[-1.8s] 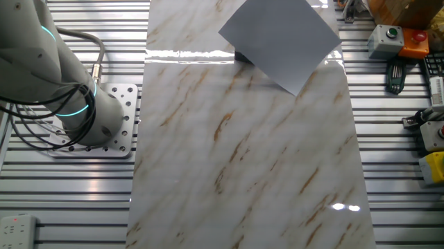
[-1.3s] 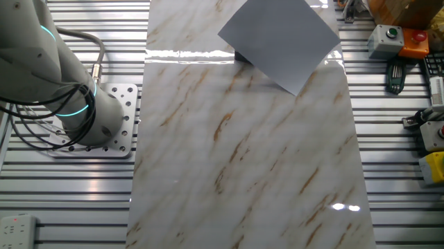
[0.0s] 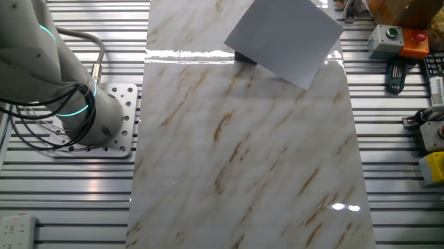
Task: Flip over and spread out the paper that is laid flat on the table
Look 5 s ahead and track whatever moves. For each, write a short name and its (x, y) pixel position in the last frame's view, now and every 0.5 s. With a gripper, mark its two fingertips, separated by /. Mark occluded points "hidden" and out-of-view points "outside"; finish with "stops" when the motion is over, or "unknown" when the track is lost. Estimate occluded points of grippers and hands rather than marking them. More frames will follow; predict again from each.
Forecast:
white sheet of paper: (284, 36) (290, 35) (291, 26) (291, 17) (288, 9) (284, 7) (282, 9) (279, 11) (278, 13) (276, 16) (274, 17)

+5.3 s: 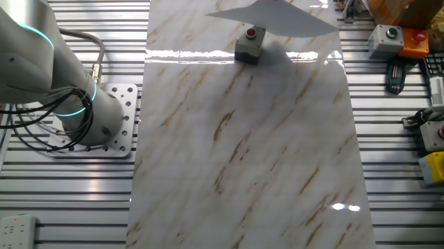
white sheet of paper: (273, 18) (274, 17) (276, 17) (278, 17) (278, 17) (279, 17) (280, 17) (281, 18) (282, 20) (284, 25) (285, 30)
gripper: outside outside outside outside outside outside outside outside outside (286, 12)/(286, 12) (289, 24)/(289, 24)

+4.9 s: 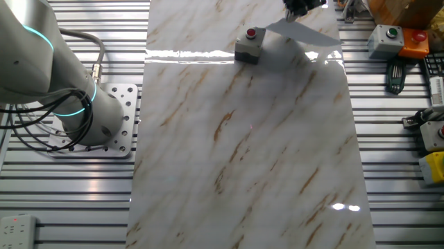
white sheet of paper: (286, 30) (283, 32) (279, 35) (277, 37) (275, 37) (274, 37) (274, 37) (275, 36) (275, 37) (276, 38) (284, 59)
gripper: (289, 21)/(289, 21) (290, 30)/(290, 30) (290, 35)/(290, 35) (289, 39)/(289, 39) (286, 42)/(286, 42) (286, 42)/(286, 42) (287, 42)/(287, 42) (287, 42)/(287, 42) (287, 41)/(287, 41) (289, 44)/(289, 44) (294, 61)/(294, 61)

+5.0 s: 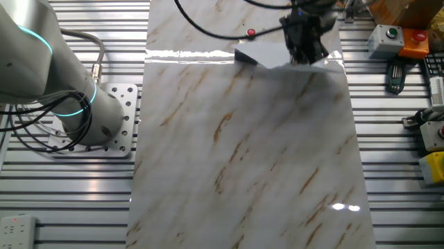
white sheet of paper: (284, 59) (294, 83) (291, 94) (289, 98) (288, 100) (287, 105) (286, 110) (284, 110) stops
gripper: (294, 64)/(294, 64) (292, 71)/(292, 71) (289, 74)/(289, 74) (288, 79)/(288, 79) (288, 83)/(288, 83) (288, 83)/(288, 83) (288, 83)/(290, 85) stops

